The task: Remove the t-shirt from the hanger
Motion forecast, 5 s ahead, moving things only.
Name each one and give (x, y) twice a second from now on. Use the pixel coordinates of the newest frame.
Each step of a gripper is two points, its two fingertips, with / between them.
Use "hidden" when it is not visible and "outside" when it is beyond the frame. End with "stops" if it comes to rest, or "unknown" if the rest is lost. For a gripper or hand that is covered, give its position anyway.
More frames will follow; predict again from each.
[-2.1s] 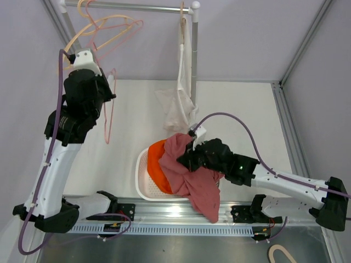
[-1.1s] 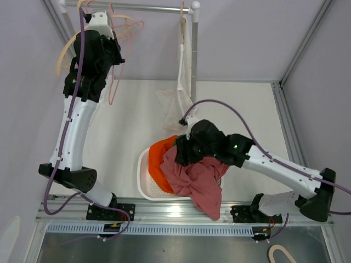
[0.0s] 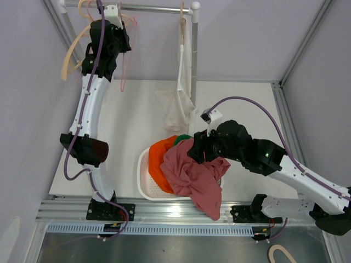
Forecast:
white t-shirt: (179, 85) (179, 85) (179, 85) (179, 85) (179, 85) (178, 82) (177, 81) (174, 81) (166, 96) (158, 112) (157, 120)
pink wire hanger: (127, 47) hidden (120, 47) (127, 47) (123, 45) (123, 45) (122, 46) (122, 46) hidden hidden hidden
robot's left gripper: (124, 38)/(128, 38) (135, 27)/(143, 27) (161, 33)/(171, 34) (177, 31)/(185, 33) (182, 27)/(188, 28) (182, 23)/(182, 23) (177, 16)/(179, 16) (176, 11)/(176, 11) (159, 5)/(159, 5) (118, 14)/(118, 14) (131, 31)/(131, 31)
robot's right gripper: (188, 152)/(198, 147) (184, 153)/(194, 148) (190, 150)/(201, 144) (193, 150)/(204, 145) (195, 150)/(206, 145) (196, 150)/(207, 145) (194, 151)/(205, 146) (194, 151)/(205, 146) (190, 146)/(201, 140) (156, 145)/(167, 128) (140, 130)/(142, 127)

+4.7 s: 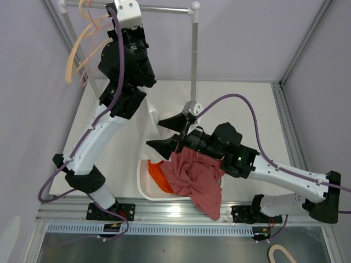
white t-shirt: (156, 118) (158, 123) (161, 128) (160, 128) (155, 113) (157, 95) (176, 99) (221, 163) (190, 110) (191, 163) (188, 172)
beige hanger: hidden hidden hidden (144, 80) (120, 110) (97, 152) (110, 151) (118, 140) (122, 137) (120, 134) (122, 118)
pink wire hanger: hidden hidden (116, 46) (120, 46) (125, 46) (123, 46) (126, 47) (127, 46) stops
robot's left gripper: (123, 22)/(123, 22) (130, 31)/(130, 31) (127, 16)/(127, 16) (123, 13)/(123, 13) (115, 57)/(115, 57) (85, 108)/(85, 108) (109, 106)/(109, 106) (116, 95)/(116, 95) (119, 92)/(119, 92) (113, 88)/(113, 88) (119, 70)/(119, 70)
robot's right gripper: (147, 141)/(157, 122) (142, 131)/(142, 131) (174, 155)/(174, 155) (180, 160)/(180, 160) (156, 100)/(156, 100) (144, 39)/(144, 39) outside (183, 61)/(183, 61) (215, 0)/(215, 0) (167, 99)/(167, 99) (177, 180)/(177, 180)

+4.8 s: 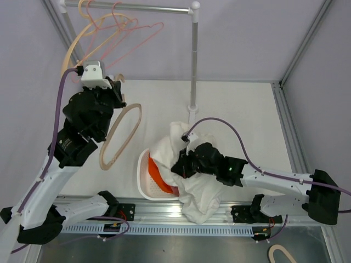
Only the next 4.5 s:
white t-shirt: (189, 171) (187, 175) (185, 178) stops
beige hanger: (121, 128) (125, 97) (130, 74) (143, 64) (145, 54) (146, 44) (148, 44) (148, 45) (147, 47) (150, 46)
robot's left gripper: (118, 81)/(118, 81) (127, 49)/(127, 49) (130, 26)/(130, 26) (146, 22)/(146, 22) (138, 5)/(138, 5) (142, 1)/(142, 1) (146, 6)/(147, 6) (112, 21)/(138, 20) (68, 114)/(92, 118) (83, 139)/(105, 143)
robot's right gripper: (172, 169)/(172, 169) (170, 191)/(170, 191) (171, 174)/(183, 167) (180, 166)/(195, 158) (181, 163)/(197, 155) (184, 161)/(200, 154) (183, 162)/(199, 155) (180, 160)/(197, 150) (185, 132)/(203, 122) (192, 133)/(211, 124)

